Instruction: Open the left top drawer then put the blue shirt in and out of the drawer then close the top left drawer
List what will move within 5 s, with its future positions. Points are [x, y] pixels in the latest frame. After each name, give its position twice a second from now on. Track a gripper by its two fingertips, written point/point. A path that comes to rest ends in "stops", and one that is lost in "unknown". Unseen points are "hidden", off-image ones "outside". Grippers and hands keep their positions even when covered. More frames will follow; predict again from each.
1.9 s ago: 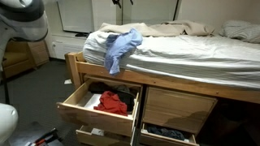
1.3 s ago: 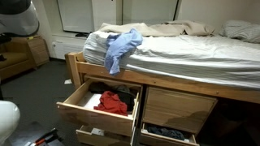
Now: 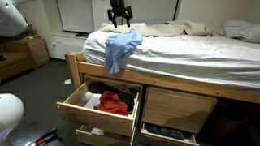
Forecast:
gripper: [117, 27]/[129, 26] [115, 57]/[127, 56] [116, 59]/[129, 58] [108, 50]/[123, 49] [99, 60]/[113, 63] [100, 77]/[114, 80] [102, 78]/[116, 79] [91, 101]/[105, 106] [92, 103]/[106, 108] [100, 112]/[110, 118] [100, 114]/[110, 120]

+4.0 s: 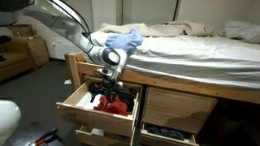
wooden drawer: [100, 107] [100, 107] [100, 107] [100, 107] [101, 107] [103, 104] [106, 100] [107, 100] stops
gripper: [92, 103]/[106, 108] [100, 112]/[110, 118] [100, 114]/[110, 120] [103, 116]/[110, 124] [103, 117]/[109, 125] [107, 110]/[112, 117] [108, 107]/[112, 114] [108, 106]/[113, 112] [109, 102]/[114, 109] [110, 101]/[114, 108] [110, 100]/[114, 106]

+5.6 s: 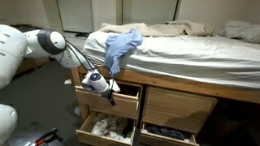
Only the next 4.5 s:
gripper: [111, 97]/[115, 104] [111, 97]/[115, 104] [114, 94]/[117, 101] [114, 94]/[117, 101] [115, 91]/[118, 98] [115, 92]/[118, 99] [115, 91]/[119, 97] [115, 91]/[118, 97] [112, 89]/[116, 96] [112, 97]/[116, 104]

